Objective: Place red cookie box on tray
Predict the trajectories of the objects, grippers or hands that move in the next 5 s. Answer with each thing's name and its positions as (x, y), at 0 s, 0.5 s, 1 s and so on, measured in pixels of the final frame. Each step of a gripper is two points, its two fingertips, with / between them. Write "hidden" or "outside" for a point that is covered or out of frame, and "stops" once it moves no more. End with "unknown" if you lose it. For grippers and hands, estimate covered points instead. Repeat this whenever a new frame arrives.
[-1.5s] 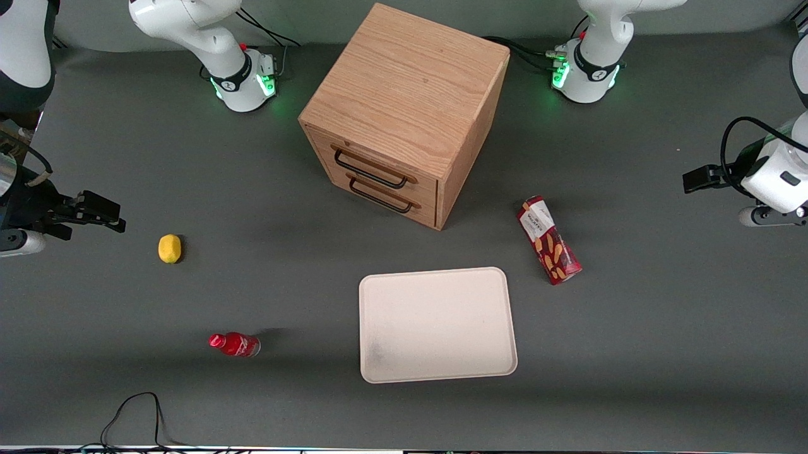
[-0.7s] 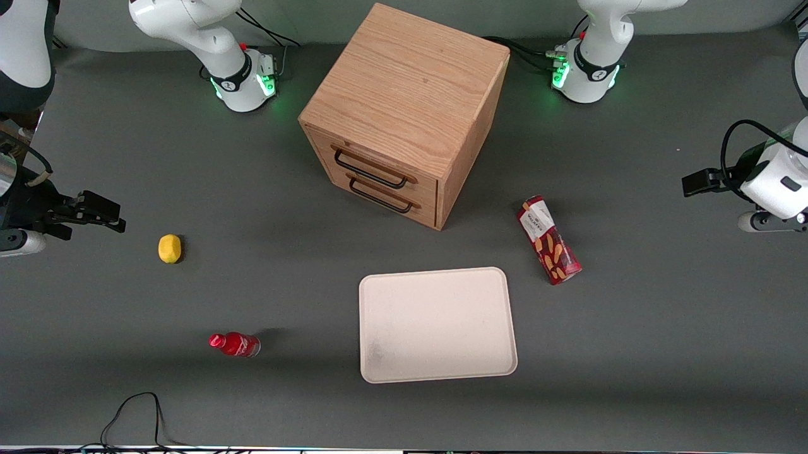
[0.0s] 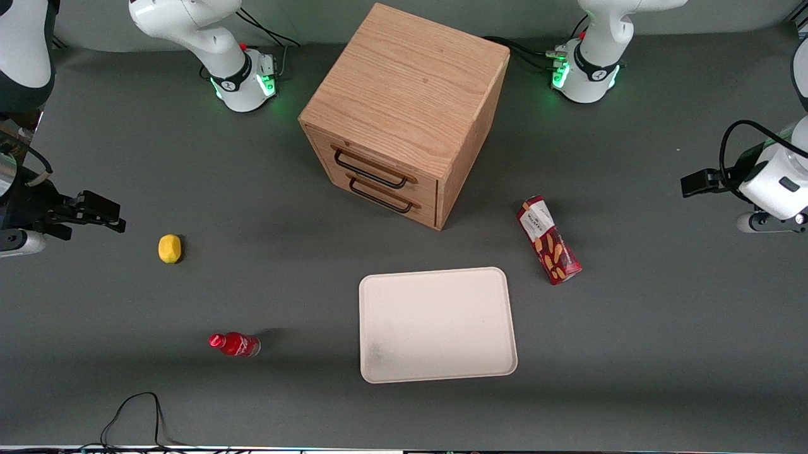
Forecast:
gripper: (684, 193)/(737, 190) (670, 193)/(723, 193) (626, 183)/(679, 179) (583, 186)/(632, 174) (574, 199)/(620, 187) (557, 230)/(597, 218) (549, 244)/(584, 233) (552, 253)/(584, 240) (544, 258)/(574, 244) (551, 251)/(557, 248) (557, 249)/(559, 248)

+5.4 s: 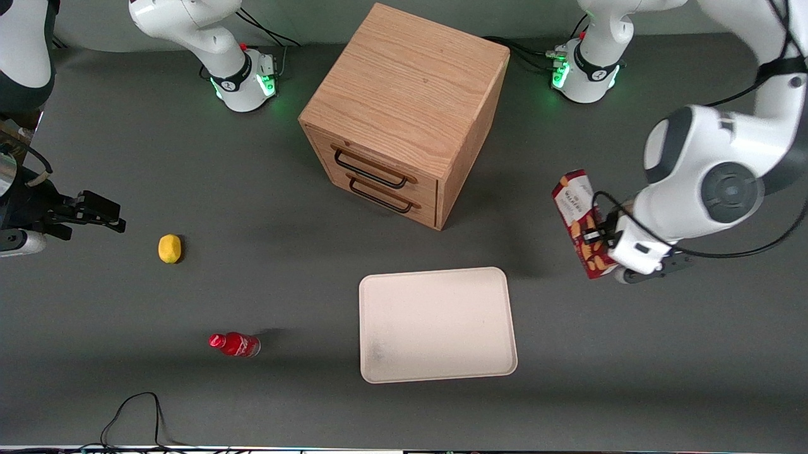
red cookie box: (587, 224) (666, 189) (668, 196) (605, 250) (544, 290) (511, 314) (497, 312) stops
gripper: (591, 236)/(594, 235) (667, 206)/(671, 205) (672, 210)/(675, 210) (610, 267)/(613, 267) (541, 304)/(544, 304) (509, 327)/(512, 327) (502, 324)/(505, 324) (497, 320)/(499, 319) (484, 321)/(512, 316) (496, 320)/(534, 314) (554, 279)/(599, 278)

